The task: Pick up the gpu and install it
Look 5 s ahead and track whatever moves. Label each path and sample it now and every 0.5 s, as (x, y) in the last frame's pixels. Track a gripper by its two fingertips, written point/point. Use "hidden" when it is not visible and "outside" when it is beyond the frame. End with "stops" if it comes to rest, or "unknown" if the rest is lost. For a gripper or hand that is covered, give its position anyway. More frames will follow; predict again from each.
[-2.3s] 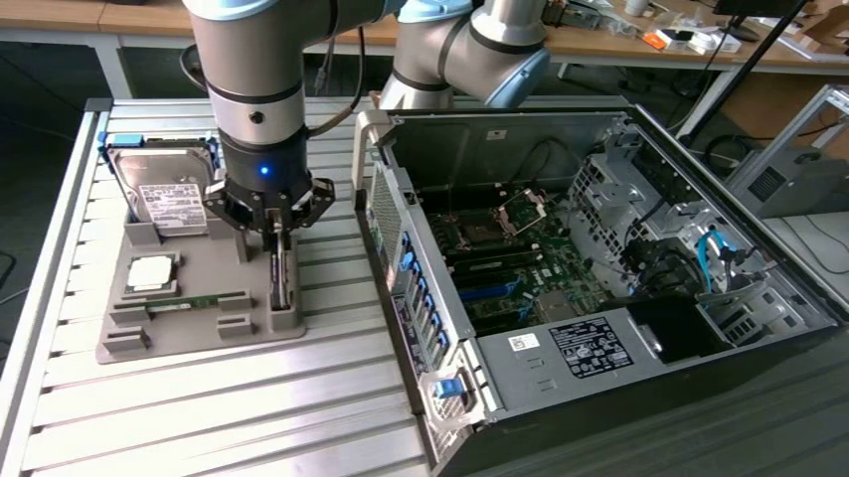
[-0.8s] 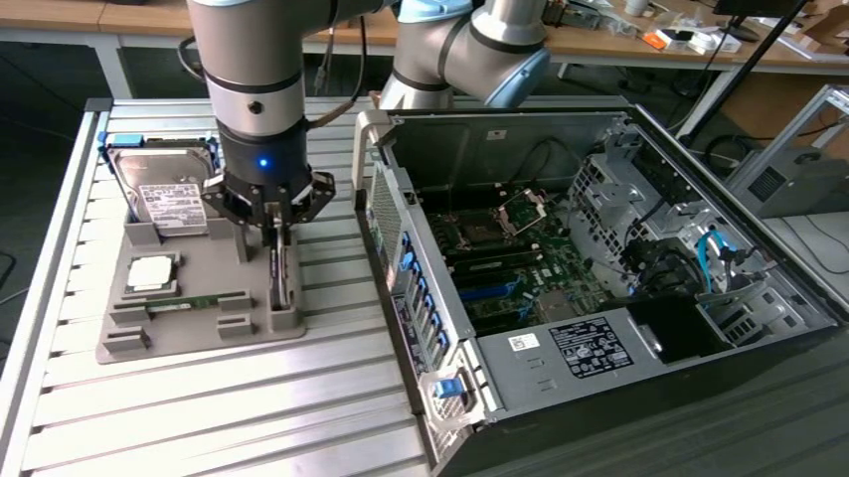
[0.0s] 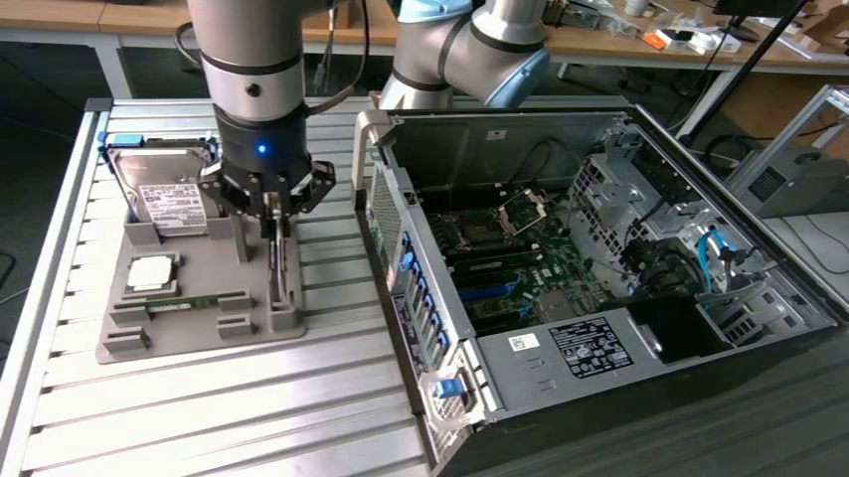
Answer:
graphics card: (276, 249) (276, 244) (276, 238) (275, 234) (274, 230) (274, 224) (274, 219) (273, 213) (272, 207) (272, 199) (271, 192)
gripper: (285, 229)/(270, 230) (285, 224)/(269, 225) (284, 219)/(269, 219) (284, 214)/(268, 215) (284, 210)/(268, 211) (283, 204)/(267, 205) (283, 199)/(267, 200) (283, 194)/(266, 194) (282, 187)/(265, 188) (282, 180)/(264, 181) (281, 175)/(264, 175)

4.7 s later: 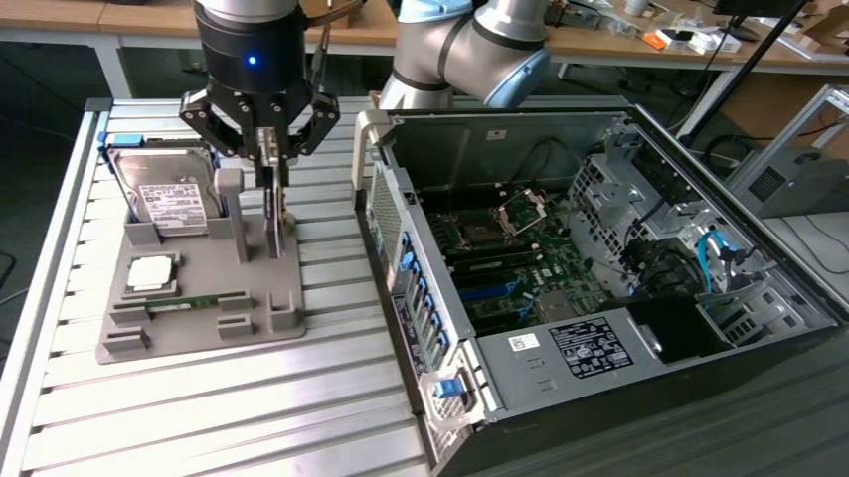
graphics card: (272, 196) (271, 189) (270, 181) (270, 173) (269, 164) (268, 156) (268, 148) (267, 140) (266, 131) (265, 125) (265, 124)
gripper: (281, 178)/(264, 178) (281, 172)/(264, 172) (281, 165)/(263, 165) (280, 157)/(262, 157) (279, 147)/(261, 147) (279, 140)/(260, 140) (278, 131)/(259, 131) (277, 120)/(258, 120) (277, 115)/(257, 115) (277, 109)/(257, 109) (277, 108)/(257, 108)

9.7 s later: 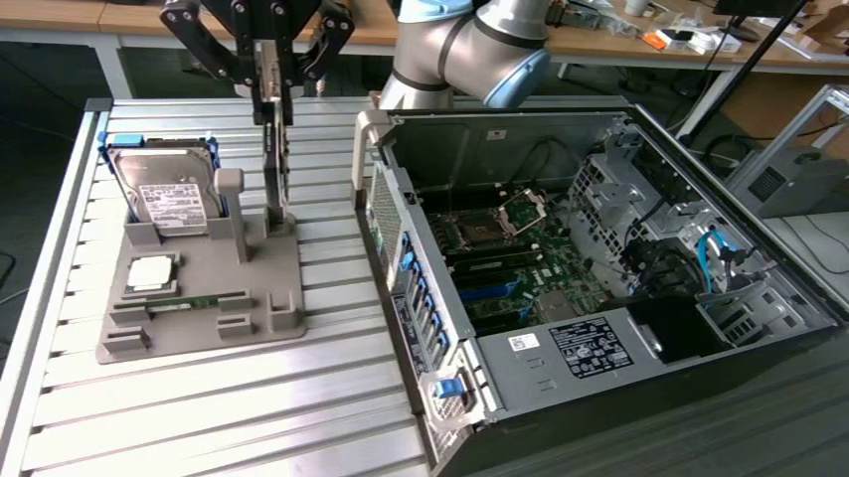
graphics card: (273, 130) (277, 130) (280, 130) (284, 130) (291, 130) (296, 130) (301, 130) (304, 129) (309, 129) (315, 129) (321, 129)
gripper: (285, 116)/(264, 116) (287, 116)/(267, 116) (291, 116)/(271, 116) (295, 116)/(274, 116) (301, 116)/(281, 116) (305, 116)/(286, 116) (310, 116)/(290, 116) (314, 116)/(294, 116) (317, 116)/(297, 116) (322, 116)/(303, 116) (329, 115)/(310, 115)

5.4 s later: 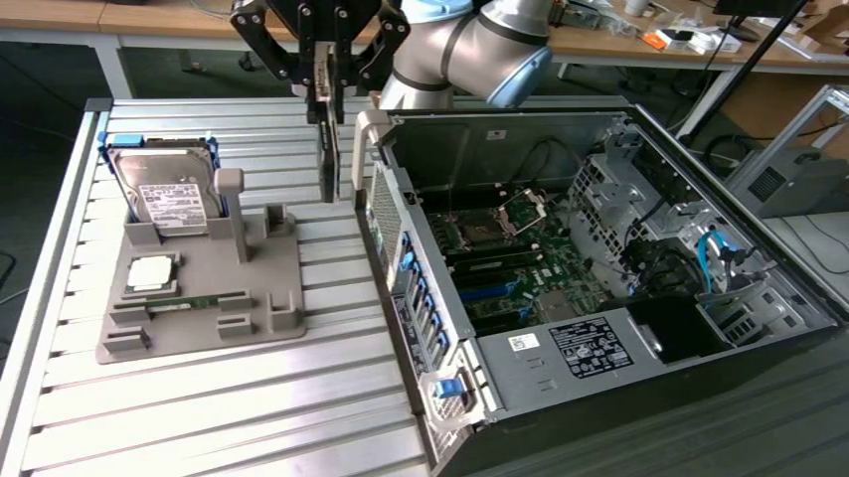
graphics card: (326, 129) (330, 129) (333, 130) (337, 131) (340, 131) (344, 131) (347, 131) (351, 131) (354, 131) stops
gripper: (334, 115)/(315, 115) (338, 116)/(319, 115) (340, 117)/(321, 117) (344, 118)/(325, 118) (347, 119)/(328, 119) (350, 119)/(332, 119) (353, 119)/(334, 119) (356, 119)/(338, 119) (359, 119)/(340, 119) stops

